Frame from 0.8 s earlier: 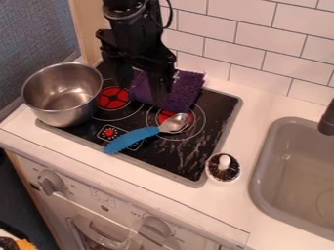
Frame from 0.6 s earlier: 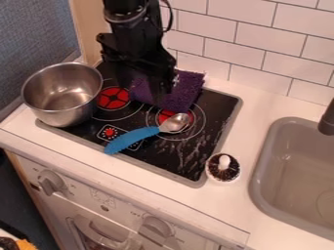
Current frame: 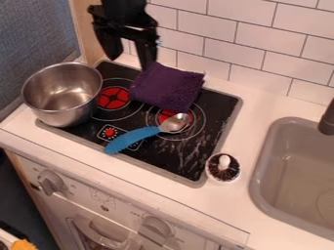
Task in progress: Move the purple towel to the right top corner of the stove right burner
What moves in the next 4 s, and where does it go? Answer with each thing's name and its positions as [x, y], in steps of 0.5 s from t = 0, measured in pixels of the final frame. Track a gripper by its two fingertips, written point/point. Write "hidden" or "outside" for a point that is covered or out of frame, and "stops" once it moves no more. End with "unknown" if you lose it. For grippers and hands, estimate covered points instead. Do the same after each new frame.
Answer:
purple towel: [168, 88] [168, 88] [168, 88] [168, 88] [174, 89] [206, 99] [237, 110] stops
black robot gripper: [114, 59]/[148, 71] [131, 58]/[157, 65] [147, 72]/[171, 83] [155, 81]/[178, 93] [164, 81]/[187, 94] [196, 88]/[219, 105] [228, 97]/[249, 117] [231, 94]/[251, 116] [225, 61]/[249, 82]

